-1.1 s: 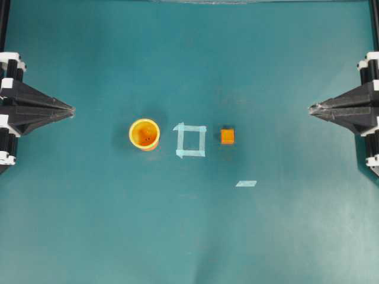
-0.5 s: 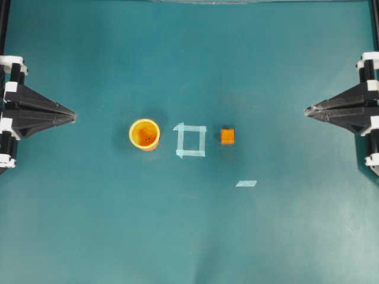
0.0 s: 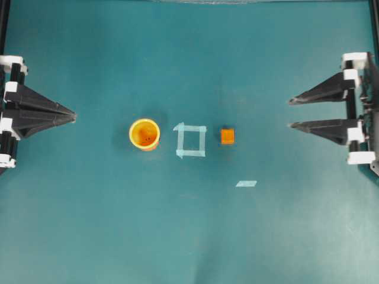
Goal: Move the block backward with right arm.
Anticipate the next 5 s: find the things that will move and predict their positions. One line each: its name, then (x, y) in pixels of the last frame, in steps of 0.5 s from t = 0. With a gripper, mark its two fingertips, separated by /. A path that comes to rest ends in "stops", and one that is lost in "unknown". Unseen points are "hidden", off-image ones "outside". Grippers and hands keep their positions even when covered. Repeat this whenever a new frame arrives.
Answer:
orange block: (227, 136) (227, 136) (227, 136) (227, 136) (227, 136) (228, 136) (228, 135) (228, 132) (227, 127) (227, 118) (226, 99)
robot's right gripper: (292, 136)/(289, 93) (252, 134)/(252, 97) (226, 143)/(226, 110) (227, 157)/(226, 125) (224, 158)/(222, 127) (224, 153)/(223, 122) (224, 152)/(224, 122) (225, 151)/(225, 125) (224, 141)/(224, 114) (221, 138)/(223, 111) (219, 112)/(226, 87)

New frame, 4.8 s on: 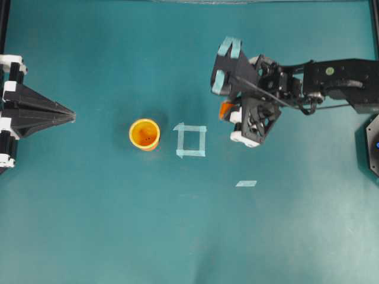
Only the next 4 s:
orange block: (227, 111) (225, 76) (224, 40) (229, 16) (232, 12) stops
robot's right gripper: (219, 122)/(225, 96) (218, 86)/(228, 62) (213, 46)/(226, 25) (219, 22)/(234, 2) (221, 17)/outside stops

